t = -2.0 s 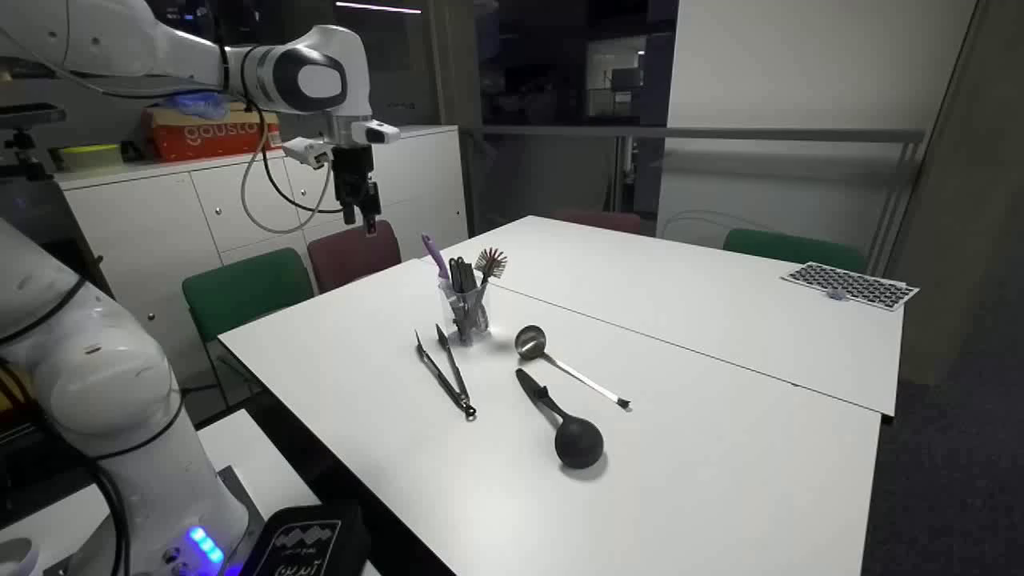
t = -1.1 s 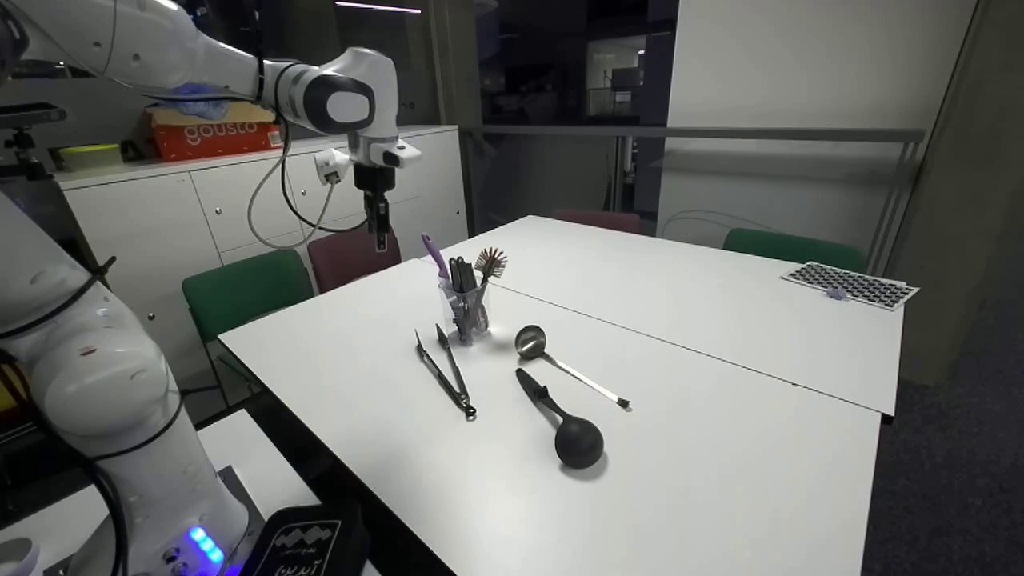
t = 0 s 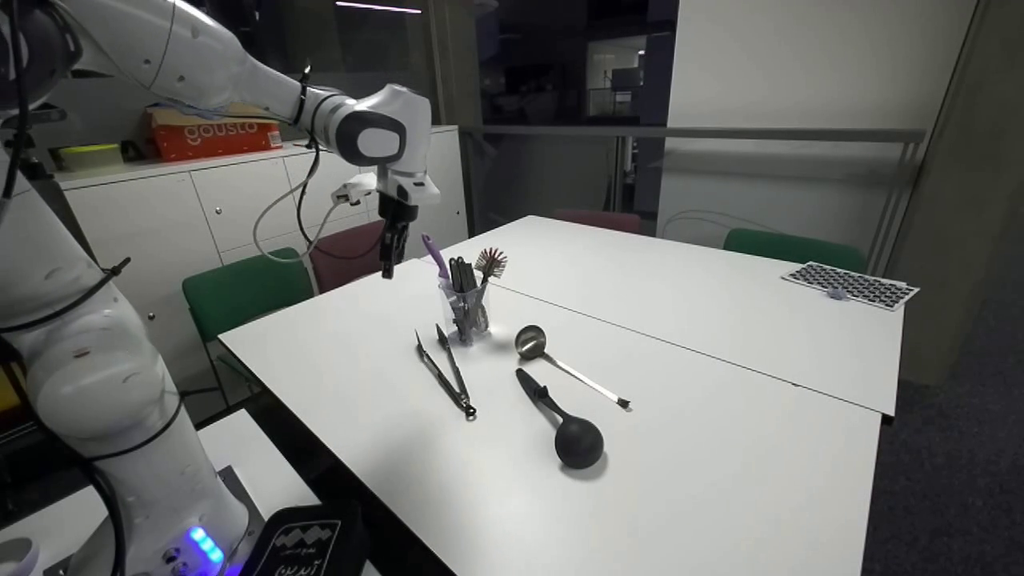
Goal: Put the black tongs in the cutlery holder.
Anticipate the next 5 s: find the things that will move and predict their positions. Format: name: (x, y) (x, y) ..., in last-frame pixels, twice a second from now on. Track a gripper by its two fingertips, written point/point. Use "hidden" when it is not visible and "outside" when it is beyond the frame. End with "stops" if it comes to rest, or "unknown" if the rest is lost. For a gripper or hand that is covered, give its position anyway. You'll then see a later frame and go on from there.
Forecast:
gripper: (389, 279)/(400, 261) (393, 329)/(417, 313) (396, 332)/(425, 317) (397, 338)/(430, 326) (413, 367)/(449, 359) (437, 384)/(473, 377) (443, 390)/(479, 385) (442, 393)/(478, 388) (440, 397)/(476, 393) (448, 399)/(470, 396) (454, 399)/(466, 398)

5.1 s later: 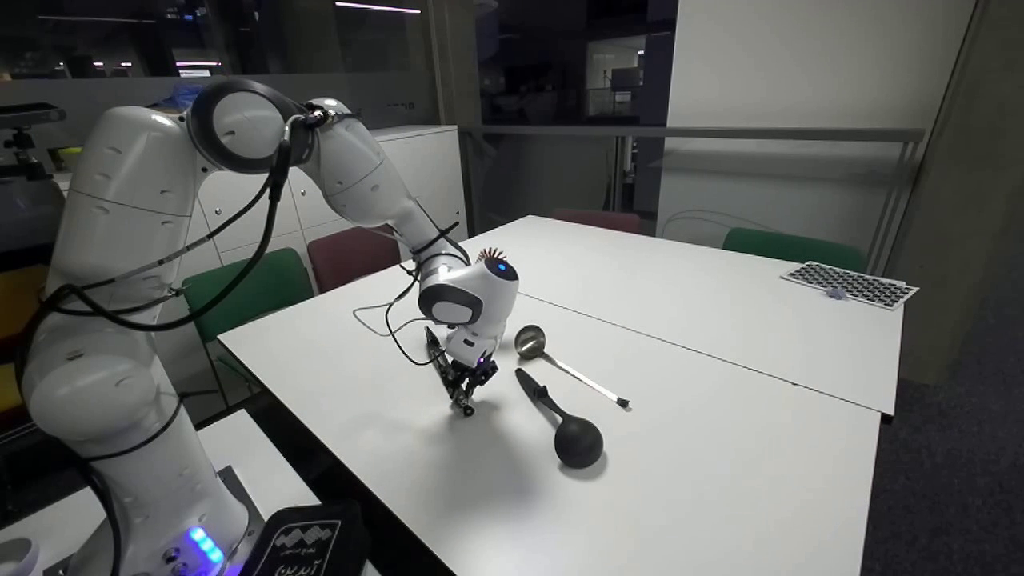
gripper: (454, 399)/(466, 398) (449, 399)/(473, 396) (449, 402)/(486, 398) (456, 402)/(493, 398) (447, 397)/(482, 392) (443, 397)/(478, 391) (447, 402)/(478, 397) (457, 404)/(475, 401) (463, 403)/(476, 401) (468, 401)/(481, 397) (477, 391)/(492, 386)

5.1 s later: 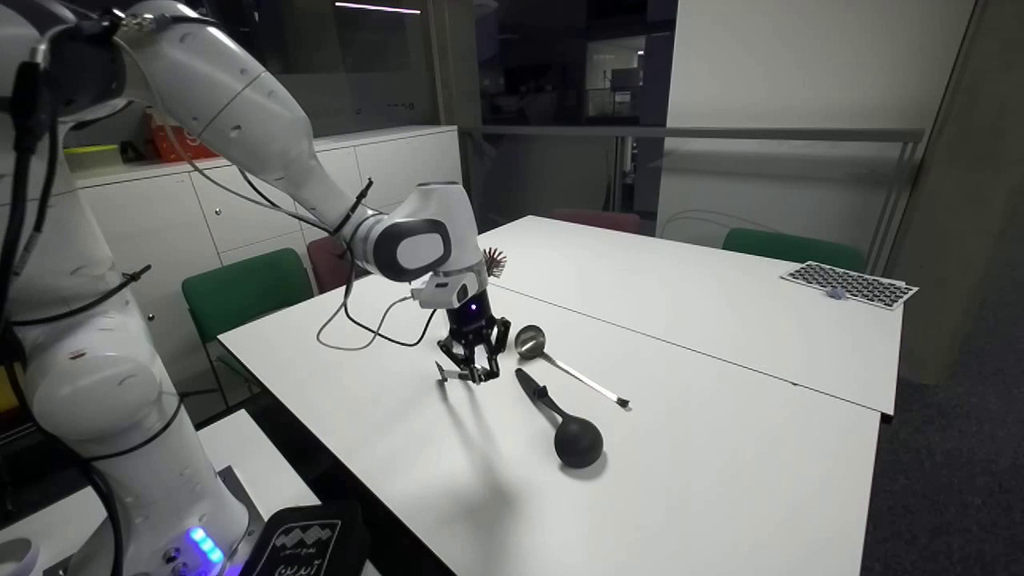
black tongs: (461, 374) (462, 343) (451, 309) (460, 280) (463, 263) (465, 252) (466, 249) (468, 254) (471, 257) (474, 247) (479, 238)
gripper: (480, 382)/(495, 376) (470, 328)/(485, 320) (451, 291)/(467, 282) (454, 248)/(469, 238) (473, 220)/(487, 210) (475, 212)/(487, 202) (474, 212)/(485, 202) (478, 216)/(490, 206) (479, 212)/(491, 203) (479, 190)/(490, 181) (488, 183)/(497, 176)

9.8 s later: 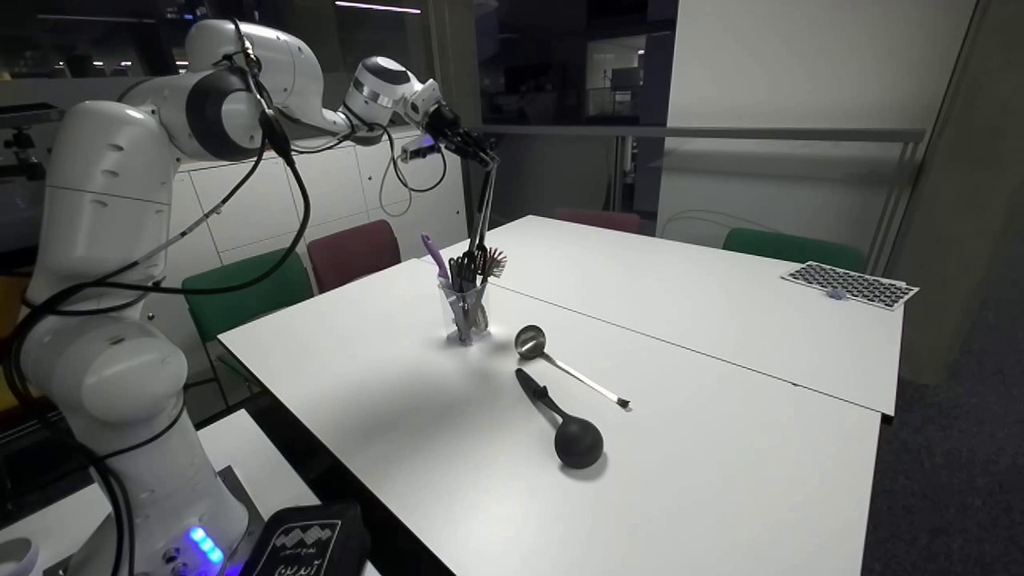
black tongs: (477, 226) (478, 227) (475, 233) (468, 237) (465, 241) (465, 249) (467, 257) (469, 262) (469, 270) (469, 278) (466, 281)
gripper: (492, 166)/(498, 163) (496, 169)/(501, 167) (490, 174)/(496, 172) (483, 177)/(489, 176) (480, 180)/(485, 179) (482, 190)/(487, 189) (485, 201)/(490, 200) (487, 203)/(493, 202) (490, 220)/(497, 218) (496, 230)/(503, 229) (489, 229)/(495, 227)

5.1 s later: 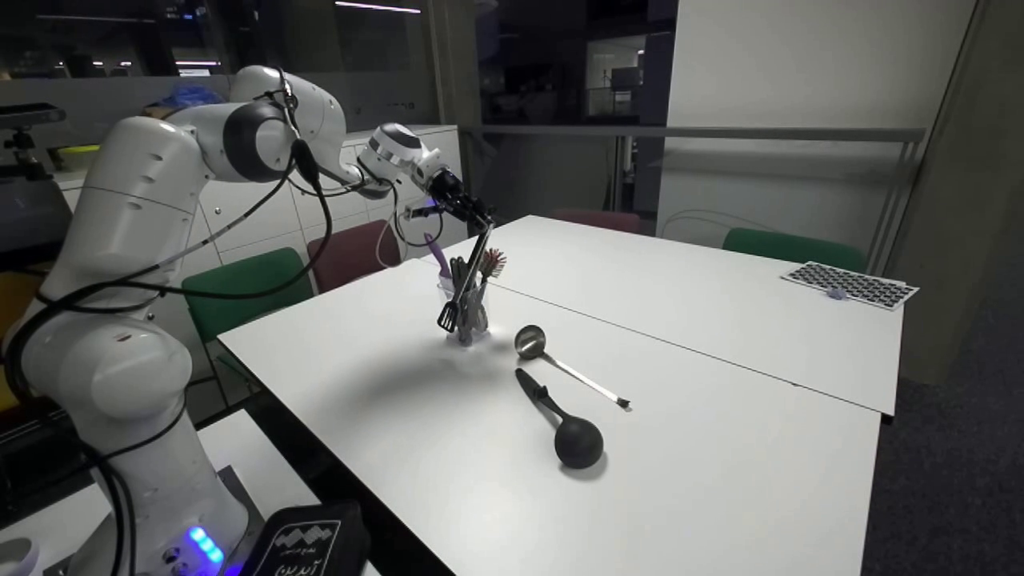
black tongs: (466, 282) (465, 285) (463, 288) (462, 291) (461, 293) (464, 281) (465, 264) (466, 247) (468, 235) stops
gripper: (487, 228)/(493, 226) (482, 235)/(488, 233) (481, 239)/(487, 236) (480, 242)/(485, 240) (479, 242)/(484, 241) (478, 228)/(483, 227) (478, 201)/(482, 199) (477, 182)/(482, 180) stops

